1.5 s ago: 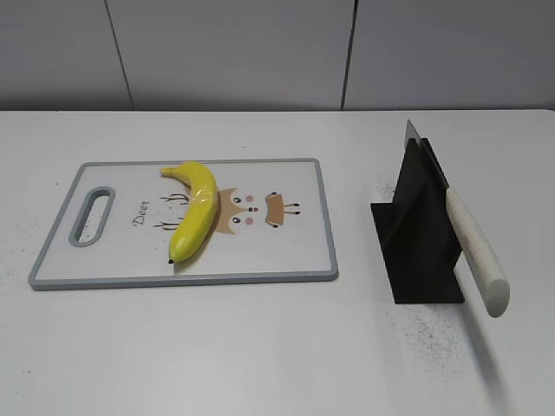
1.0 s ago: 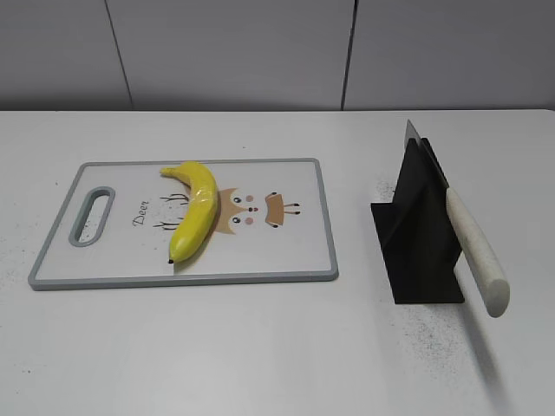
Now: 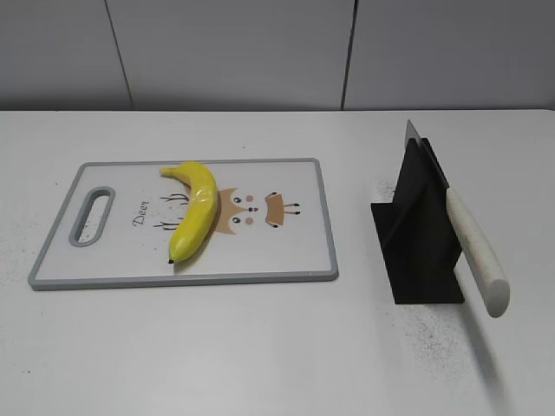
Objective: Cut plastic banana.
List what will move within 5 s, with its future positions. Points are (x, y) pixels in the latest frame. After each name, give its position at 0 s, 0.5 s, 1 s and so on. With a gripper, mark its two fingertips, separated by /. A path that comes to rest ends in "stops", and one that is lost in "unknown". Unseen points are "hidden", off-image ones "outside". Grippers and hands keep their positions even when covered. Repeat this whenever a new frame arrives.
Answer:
white-handled knife: (454, 212) (454, 212) (454, 212) (454, 212) (454, 212) (454, 212) (454, 212) (454, 212) (454, 212) (455, 213) (469, 203)
robot's right gripper: outside outside outside outside outside (510, 238)/outside (446, 263)/(511, 258) (434, 272)/(490, 268) (452, 270)/(470, 270) (452, 269)/(470, 269) (467, 243)/(486, 244)

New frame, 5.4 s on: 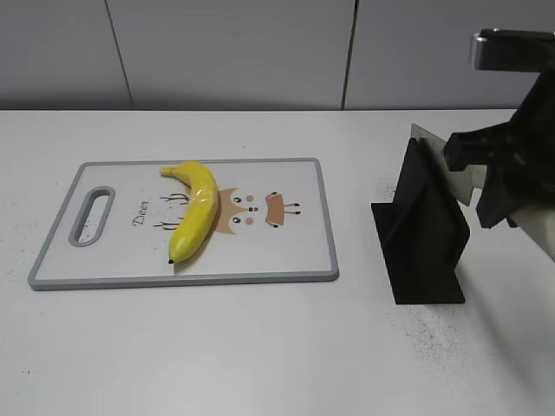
white-handled knife: (488, 188) (488, 110) (487, 32) (372, 5) (299, 45) (247, 77) (207, 97) (209, 103) (219, 142) (230, 180) (230, 178)
robot's left gripper: outside outside outside outside outside (78, 22)/(92, 66) (132, 77)/(135, 114) (147, 105)/(147, 105) (161, 147)/(161, 147) (180, 186)/(181, 187) (180, 184)/(180, 185)
robot's right gripper: (486, 217)/(506, 217) (514, 137)/(535, 138) (525, 62)/(546, 60) (410, 17)/(424, 11) (352, 56)/(358, 47) (302, 99)/(301, 89) (288, 104)/(287, 94) (287, 101)/(286, 91) (287, 153)/(287, 145) (296, 196)/(296, 188) (298, 193)/(298, 186)

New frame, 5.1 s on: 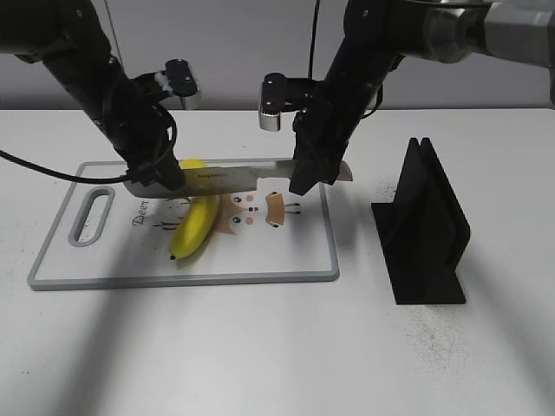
white-handled knife: (230, 178) (225, 114) (222, 104) (228, 111) (243, 103) (278, 50) (330, 14) (379, 10) (425, 26) (456, 72) (475, 137)
robot's left gripper: (179, 181)/(179, 182) (164, 114)/(164, 115) (157, 102)/(157, 102) (152, 77)/(158, 105) (139, 38)/(159, 76) outside/(91, 23) outside outside outside outside outside
robot's right gripper: (299, 189)/(299, 181) (301, 125)/(301, 116) (298, 115)/(298, 106) (305, 117)/(305, 108) (309, 105)/(308, 96) (321, 68)/(327, 62) (349, 28)/(361, 25) (391, 19)/(406, 18) (442, 16)/(459, 14) (481, 93)/(500, 92) (485, 156)/(504, 156)

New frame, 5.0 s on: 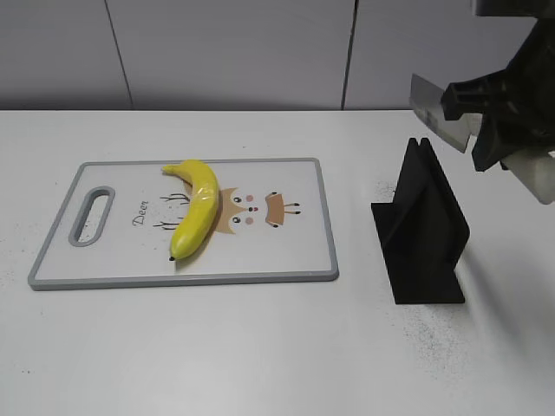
white-handled knife: (475, 137) (469, 137) (460, 154) (456, 176) (452, 190) (448, 200) stops
robot's right gripper: (485, 156)/(504, 156) (472, 159)/(490, 159) (460, 172)/(478, 172) (459, 204)/(477, 204) (442, 206)/(488, 206) (435, 202)/(497, 199) (456, 194)/(516, 183) (519, 286)/outside outside outside outside

